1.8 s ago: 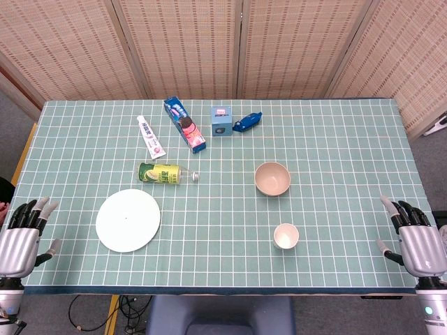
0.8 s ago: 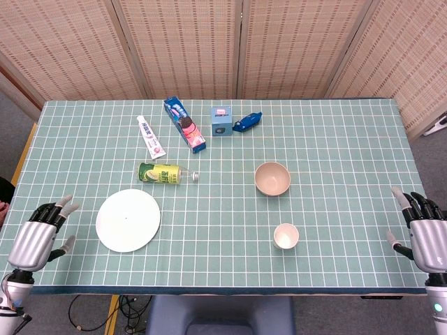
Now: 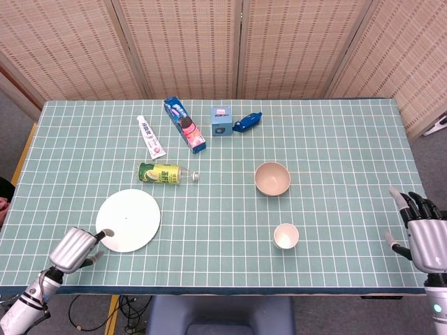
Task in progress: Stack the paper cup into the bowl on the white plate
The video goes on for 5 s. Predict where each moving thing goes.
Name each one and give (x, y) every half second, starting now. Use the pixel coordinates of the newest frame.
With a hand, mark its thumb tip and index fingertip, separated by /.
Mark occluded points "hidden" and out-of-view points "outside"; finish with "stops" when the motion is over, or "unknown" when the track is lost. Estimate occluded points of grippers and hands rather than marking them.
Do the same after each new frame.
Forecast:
white plate: (128, 221) (128, 221) (128, 221) (129, 219) (132, 215) (134, 211) (135, 210) (149, 211) (184, 219) (201, 218) (203, 216)
left robot hand: (103, 252)/(113, 234) (106, 254)/(116, 236) (110, 253)/(118, 236) (113, 249)/(120, 234) (118, 245)/(122, 233) (120, 241)/(122, 233) (119, 237)/(120, 230) (128, 238)/(128, 232) (161, 241)/(163, 235) (179, 238)/(181, 232) (174, 238)/(183, 219)
right robot hand: (386, 233)/(390, 188) (385, 234)/(389, 189) (385, 235)/(390, 190) (388, 236)/(393, 192) (390, 237)/(395, 192) (391, 236)/(396, 191) (390, 235)/(396, 190) (388, 234)/(393, 189) (389, 234)/(395, 190) (391, 235)/(398, 190) (392, 234)/(399, 190)

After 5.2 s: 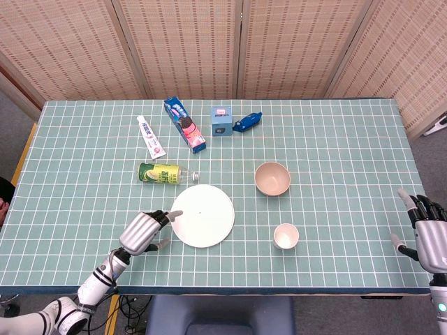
pinkish beige bowl: (272, 179) (272, 179) (272, 179) (272, 179) (271, 178) (265, 176) (247, 179) (201, 198) (202, 206) (204, 208) (205, 209)
left robot hand: (169, 240)/(182, 212) (120, 229)/(126, 198) (93, 227)/(96, 194) (89, 228)/(91, 194) (87, 230)/(88, 195) (85, 230)/(86, 195) (85, 228)/(85, 194) (79, 230)/(80, 195) (78, 231)/(78, 196) (79, 229)/(79, 194) (85, 227)/(85, 192)
right robot hand: (392, 234)/(399, 189) (369, 225)/(364, 181) (323, 207)/(308, 176) (299, 200)/(287, 178) (283, 196)/(275, 183) (272, 194)/(267, 184) (258, 198)/(252, 188) (213, 213)/(205, 204) (214, 220)/(205, 211) (224, 220)/(199, 200) (256, 230)/(226, 201)

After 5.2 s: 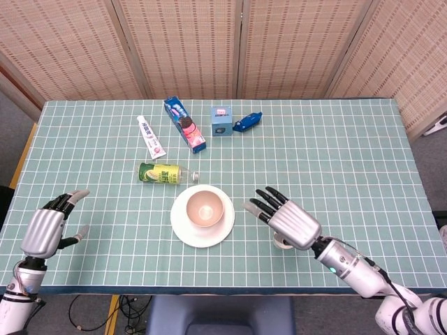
white paper cup: (286, 237) (286, 237) (286, 237) (284, 236) (267, 225) (231, 212) (212, 208) (204, 207) stops
left robot hand: (88, 226)/(89, 192) (94, 227)/(97, 193) (94, 229)/(97, 195) (93, 230)/(96, 195) (92, 230)/(95, 195) (91, 230)/(94, 195) (89, 231)/(92, 196) (87, 232)/(91, 197) (84, 232)/(88, 197) (77, 233)/(79, 198) (70, 235)/(66, 201)
right robot hand: (275, 237)/(245, 204) (299, 257)/(268, 221) (294, 252)/(264, 220) (287, 250)/(268, 227) (270, 239)/(254, 218) (234, 226)/(217, 207) (216, 222)/(198, 204) (214, 217)/(191, 194) (246, 207)/(222, 173) (301, 211)/(289, 171) (353, 237)/(350, 195)

